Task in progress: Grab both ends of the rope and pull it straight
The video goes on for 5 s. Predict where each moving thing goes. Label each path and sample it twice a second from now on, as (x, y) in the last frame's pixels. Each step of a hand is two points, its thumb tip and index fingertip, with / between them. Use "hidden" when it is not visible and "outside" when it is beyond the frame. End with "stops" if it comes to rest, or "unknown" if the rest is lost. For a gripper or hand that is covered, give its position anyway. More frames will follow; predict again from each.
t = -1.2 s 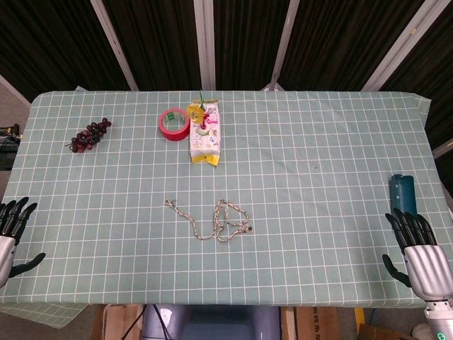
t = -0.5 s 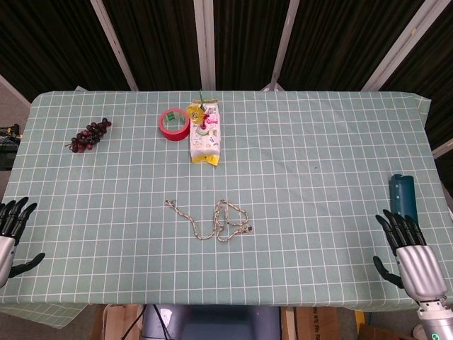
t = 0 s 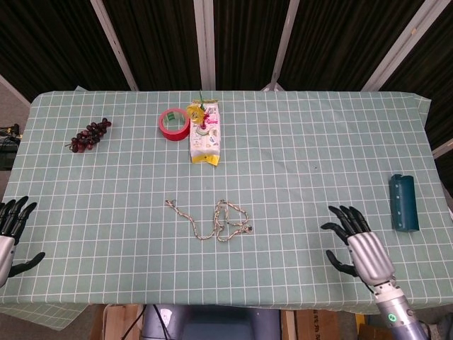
left robot hand: (44, 254)/(36, 204) (46, 253)/(37, 203) (45, 252)/(36, 202) (46, 252)/(37, 201) (46, 251)/(38, 201) (46, 251)/(38, 201) (46, 251)/(38, 201) (76, 243)/(79, 203) (147, 217)/(152, 201) (173, 216)/(177, 206) (180, 215)/(183, 208)
right robot hand: (328, 251)/(321, 227) (270, 248)/(264, 231) (243, 242)/(239, 229) (237, 240)/(236, 230) (234, 240)/(233, 231) (233, 240)/(232, 233) (232, 240)/(232, 236) (236, 239)/(236, 234) (243, 240)/(243, 236) (253, 234)/(253, 230) (256, 232)/(256, 228)

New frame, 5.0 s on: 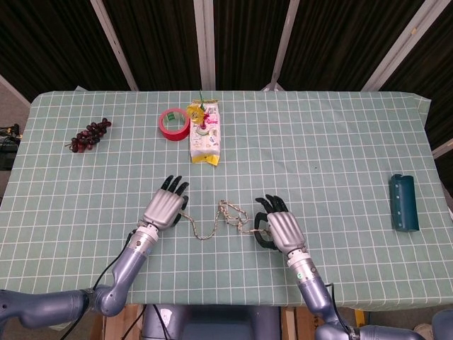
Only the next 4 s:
beige braided rope: (223, 219) (224, 219) (224, 219) (226, 216) (226, 210) (222, 210) (223, 214) (225, 218) (222, 219)
left robot hand: (180, 215)/(183, 208) (180, 215)/(183, 209) (181, 215)/(183, 211) (174, 211)/(175, 207) (140, 204)/(141, 200) (98, 208)/(99, 204) (91, 220)/(92, 216) (95, 227)/(97, 216) (92, 234)/(96, 208)
right robot hand: (256, 232)/(256, 228) (258, 232)/(258, 227) (259, 231)/(260, 227) (269, 225)/(270, 221) (303, 212)/(303, 208) (338, 208)/(339, 204) (351, 213)/(352, 209) (353, 218)/(354, 205) (355, 222)/(357, 191)

